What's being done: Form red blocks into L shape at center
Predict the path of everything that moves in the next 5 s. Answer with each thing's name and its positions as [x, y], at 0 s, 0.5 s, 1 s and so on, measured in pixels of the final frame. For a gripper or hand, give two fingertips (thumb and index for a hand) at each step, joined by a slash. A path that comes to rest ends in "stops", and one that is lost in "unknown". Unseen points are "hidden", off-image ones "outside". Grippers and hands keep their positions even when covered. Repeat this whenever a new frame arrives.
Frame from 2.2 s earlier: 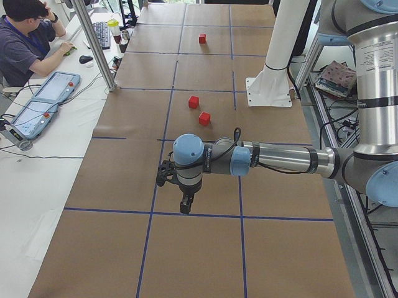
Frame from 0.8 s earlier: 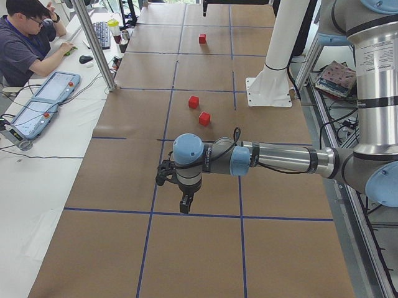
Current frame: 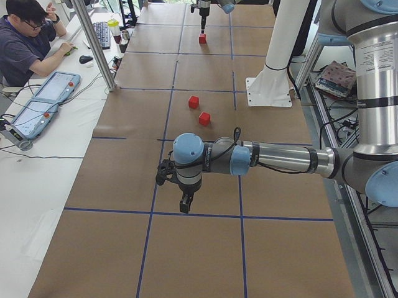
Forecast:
red cube: [202, 39] [202, 39] [202, 39] [202, 38] [201, 37] [195, 49] [196, 62] [199, 76] [201, 86] stops
robot's right gripper: [204, 35]/[205, 30] [202, 39]/[202, 34] [203, 43]/[203, 37] [204, 45]/[204, 39] [203, 43]/[203, 40] [197, 52]/[196, 48] [195, 76]/[195, 72] [199, 90]/[200, 85] [202, 93]/[203, 87] stops

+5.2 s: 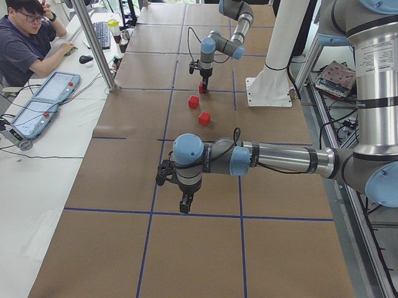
robot's left gripper: [187, 209]/[194, 188] [187, 209]/[194, 188] [186, 206]/[194, 185] [175, 190]/[186, 172] [168, 168]/[180, 151] [171, 137]/[182, 122] [179, 111]/[188, 98] [190, 102]/[198, 91] [195, 103]/[199, 92] [194, 105]/[198, 94] [193, 106]/[197, 96]
robot's right gripper: [204, 94]/[205, 88] [202, 92]/[204, 84] [189, 77]/[192, 69] [179, 51]/[180, 44] [180, 28]/[178, 22] [198, 7]/[194, 1] outside stops

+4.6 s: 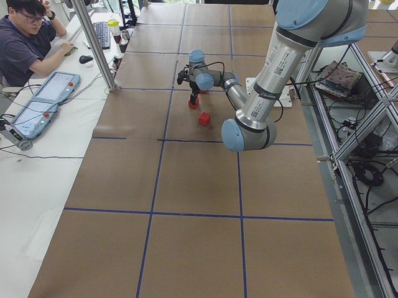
red cube: [193, 102] [194, 102] [194, 102] [194, 100] [193, 93] [192, 87] [192, 82] [193, 83] [195, 84] stops
robot's left gripper: [194, 105]/[198, 94] [193, 106]/[197, 96] [191, 108]/[195, 99] [192, 107]/[195, 101] [192, 97]/[194, 92] [189, 87]/[191, 82] [191, 88]/[192, 83] [193, 88]/[194, 84] [193, 89]/[195, 84] stops

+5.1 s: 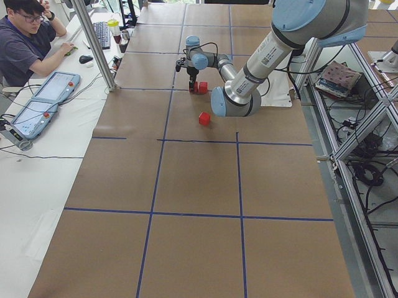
hand on the left: [42, 9]/[42, 1] [50, 12]/[55, 7] [55, 15]/[65, 11] [54, 15]/[64, 11] [53, 15]/[62, 12] [52, 17]/[57, 13] [51, 18]/[52, 15] [53, 17]/[55, 14] [55, 15]/[58, 13] [56, 17]/[60, 16] [52, 34]/[56, 32]

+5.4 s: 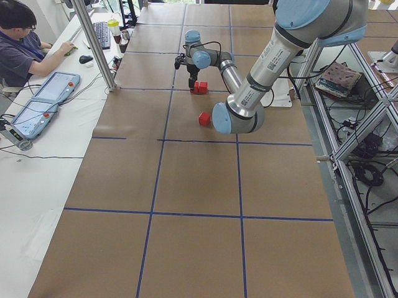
red cube: [205, 119] [205, 119] [205, 119] [205, 119] [205, 119] [205, 119] [205, 118] [205, 117] [205, 116] [202, 111] [199, 101]
hand on the left: [49, 48]/[53, 45] [50, 44]/[54, 43] [51, 40]/[56, 40] [53, 37]/[58, 37] [50, 36]/[54, 34] [47, 35]/[50, 31] [46, 35]/[49, 30] [46, 35]/[49, 30] [47, 35]/[49, 30] [46, 33]/[48, 28] [44, 30]/[46, 24]
robot's left gripper: [193, 90]/[196, 80] [194, 106]/[200, 96] [198, 116]/[204, 106] [205, 120]/[209, 110] [203, 119]/[208, 109] [201, 119]/[206, 109] [201, 121]/[207, 111] [201, 124]/[206, 114] [201, 124]/[205, 117] [199, 115]/[202, 109] [198, 107]/[197, 101]

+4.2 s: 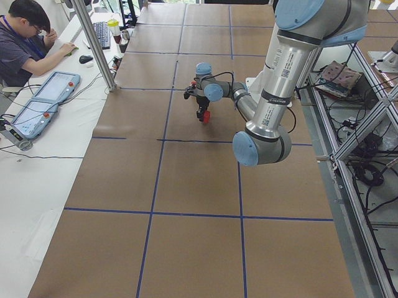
red cube: [205, 116] [201, 107] [197, 97] [194, 91] stops
hand on the left: [47, 35]/[49, 30] [45, 32]/[47, 26] [44, 28]/[45, 23] [43, 26]/[43, 21] stops
robot's left gripper: [201, 122]/[204, 116] [198, 111]/[199, 105] [199, 104]/[195, 99] [197, 95]/[190, 92] stops

